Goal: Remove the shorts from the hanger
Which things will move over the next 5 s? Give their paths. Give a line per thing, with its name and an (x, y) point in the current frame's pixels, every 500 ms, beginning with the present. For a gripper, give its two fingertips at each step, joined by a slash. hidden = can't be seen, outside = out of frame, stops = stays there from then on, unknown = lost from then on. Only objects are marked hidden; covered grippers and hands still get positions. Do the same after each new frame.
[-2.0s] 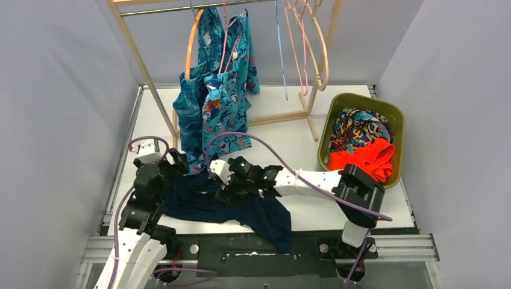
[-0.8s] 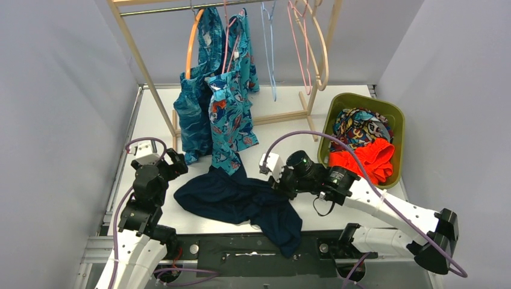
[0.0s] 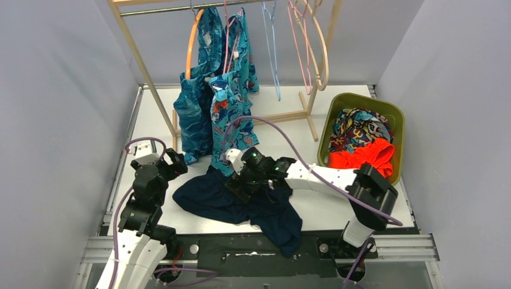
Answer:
navy shorts: (242, 204) (242, 204) (244, 203) (254, 178) (266, 169) (279, 198) (280, 200) (282, 200) (287, 183) (306, 159) (345, 143)
robot's right gripper: (238, 195)/(249, 176) (241, 204)/(251, 187) (246, 196)/(247, 195) (254, 166)/(255, 164) (267, 160)/(269, 158) (279, 189)/(287, 184) (261, 197)/(281, 188) (272, 191)/(274, 190) (281, 174)/(285, 173) (308, 148)/(314, 148) (346, 136)/(352, 137)

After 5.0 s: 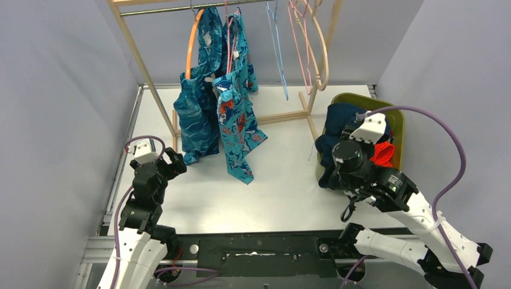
navy shorts: (347, 142) (370, 136) (357, 143) (346, 148) stops
robot's right gripper: (348, 135)/(354, 136) (370, 124)/(376, 125) (340, 138)/(344, 139) (335, 145)/(342, 147) (341, 128)/(353, 131) (336, 147)/(340, 148) (344, 130)/(367, 139) (323, 135)/(338, 138) (275, 151)/(292, 146) (231, 146)/(256, 133) (216, 105)/(243, 96)

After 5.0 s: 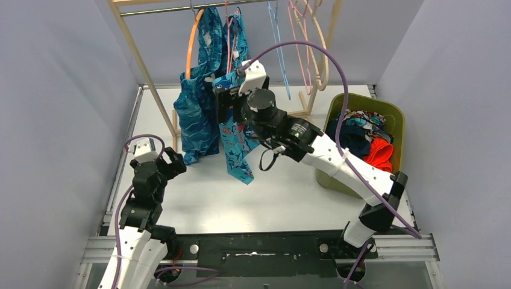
light blue shark-print shorts: (239, 102) (239, 102) (242, 101) (247, 104) (244, 92) (250, 96) (256, 112) (262, 136) (267, 156) (266, 160) (256, 164)
pink wire hanger: (231, 47) (231, 46) (233, 44) (236, 48) (239, 39) (244, 43) (246, 64) (245, 95) (245, 124) (244, 145) (228, 164)
robot's left gripper: (159, 160)/(179, 154) (159, 160)/(179, 154) (159, 160)/(179, 154) (160, 160)/(180, 154) (160, 160)/(180, 154) (160, 161)/(180, 154) (160, 160)/(180, 154) (160, 161)/(180, 154) (161, 161)/(182, 155) (162, 155)/(183, 151) (201, 151)/(211, 154)
robot's right gripper: (216, 102)/(243, 94) (212, 86)/(235, 81) (230, 80)/(235, 80) (242, 77)/(244, 77) (244, 68)/(245, 68) (252, 72)/(254, 72) (251, 94)/(252, 94) (268, 117)/(269, 116) (284, 148)/(285, 147) (278, 156)/(279, 155) (261, 170)/(261, 169)

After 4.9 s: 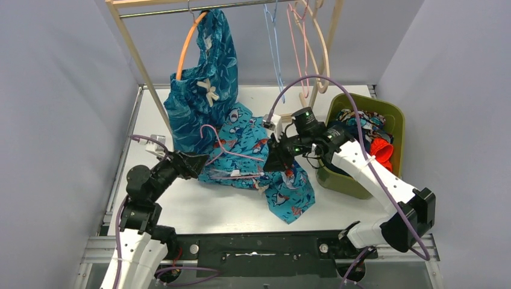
light blue shark-print shorts: (257, 163) (247, 168) (246, 169) (246, 169) (245, 170) (243, 172) (241, 175) (240, 176) (239, 179) (236, 182) (232, 187)
pink wire hanger: (230, 163) (219, 171) (217, 170) (216, 170) (215, 171) (214, 174) (212, 177) (212, 179) (211, 176) (210, 171) (213, 172)
robot's left gripper: (197, 151)/(208, 154) (208, 152)/(214, 154) (202, 150)/(206, 150) (207, 151)/(208, 151) (206, 148)/(209, 147) (202, 153)/(202, 153) (200, 154)/(200, 154) (198, 155)/(198, 155) (197, 156)/(197, 156) (187, 154)/(187, 154) (187, 154)/(187, 154)
robot's right gripper: (264, 168)/(265, 167) (251, 177)/(251, 176) (248, 175)/(248, 174) (246, 175)/(246, 174) (245, 177)/(246, 176) (243, 176)/(252, 165) (241, 169)/(249, 160) (240, 170)/(247, 163) (245, 163)/(245, 163) (271, 146)/(272, 146) (269, 158)/(270, 157)

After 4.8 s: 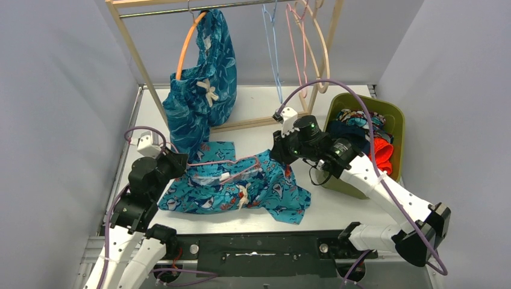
light blue shark-print shorts: (235, 184) (228, 191) stops
pink wire hanger: (212, 169) (214, 176) (215, 179) (216, 179) (229, 171) (246, 157) (257, 126) (257, 99) (266, 75) (261, 52) (249, 45)
robot's left gripper: (186, 153)/(186, 153) (193, 156)/(193, 156) (197, 156)/(198, 156) (199, 155)/(200, 155) (201, 158)/(215, 159) (199, 160)/(214, 164) (177, 161)/(196, 161) (175, 162)/(194, 160) stops
robot's right gripper: (272, 154)/(273, 153) (265, 160)/(273, 155) (251, 170)/(258, 161) (249, 175)/(249, 174) (270, 168)/(270, 168) (281, 164)/(281, 164) (293, 139)/(293, 139) (275, 136)/(275, 135) (275, 119)/(276, 119) (271, 88)/(271, 88) (261, 70)/(262, 70)

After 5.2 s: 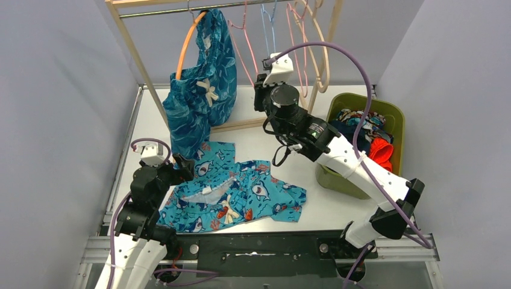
light blue shark-print shorts: (225, 194) (225, 194) (225, 194) (225, 194) (225, 194) (225, 194) (224, 199) (248, 190) (259, 190) stops
robot's right gripper: (258, 84)/(259, 83) (255, 107)/(280, 98) (245, 172)/(258, 150) (231, 204)/(232, 180) (235, 200)/(231, 179) (232, 190)/(228, 170) (225, 192)/(225, 190) (243, 174)/(244, 173) (270, 180)/(272, 179) (261, 183)/(280, 177) (258, 199)/(271, 185)

